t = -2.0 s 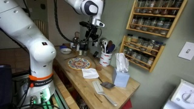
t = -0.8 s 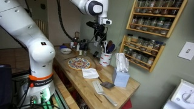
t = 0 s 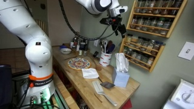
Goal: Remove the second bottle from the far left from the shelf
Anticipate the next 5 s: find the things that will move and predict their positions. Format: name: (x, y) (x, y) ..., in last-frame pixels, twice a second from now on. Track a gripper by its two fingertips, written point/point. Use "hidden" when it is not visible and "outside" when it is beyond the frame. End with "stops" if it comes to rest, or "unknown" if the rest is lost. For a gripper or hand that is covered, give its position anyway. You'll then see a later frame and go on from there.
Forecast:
gripper: (124, 38)/(117, 36) (124, 38)/(118, 35) (130, 39)/(123, 37) (135, 40)/(129, 37) (138, 41)/(132, 39) (138, 41)/(134, 39) (140, 42)/(135, 40) stops

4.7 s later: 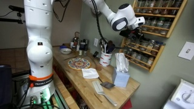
black-capped glass spice bottle: (138, 42) (137, 41) (136, 40) (136, 39) (135, 39) (135, 39) (133, 41) (124, 43) (115, 43) (111, 45) (107, 51)
gripper: (141, 41)/(136, 40) (141, 41)/(137, 40) (140, 37)/(135, 36) (139, 37)/(135, 35) (139, 37)/(134, 35) (139, 37)/(135, 35) (139, 39)/(134, 37) (127, 40)/(122, 37) (117, 42)/(112, 40) (115, 43)/(111, 41) (109, 50)/(105, 48)

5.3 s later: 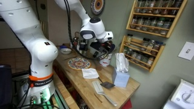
black-capped glass spice bottle: (105, 55) (104, 57) (104, 58) (104, 58) (105, 59) (106, 60) (106, 61) (106, 63) (110, 63) (113, 67) (113, 67)
gripper: (109, 53)/(105, 51) (107, 55)/(104, 53) (107, 56)/(104, 54) (107, 57)/(104, 55) (108, 58)/(105, 56) (108, 58)/(105, 56) (108, 60)/(105, 58) (108, 63)/(105, 60) (112, 63)/(110, 60) (114, 67)/(111, 65) (115, 67)/(112, 65)

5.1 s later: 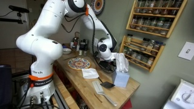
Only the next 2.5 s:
gripper: (115, 68)/(111, 65) (114, 69)/(108, 65) (112, 67)/(106, 64) (106, 66)/(100, 62) (105, 66)/(99, 62) (107, 61)/(102, 56)

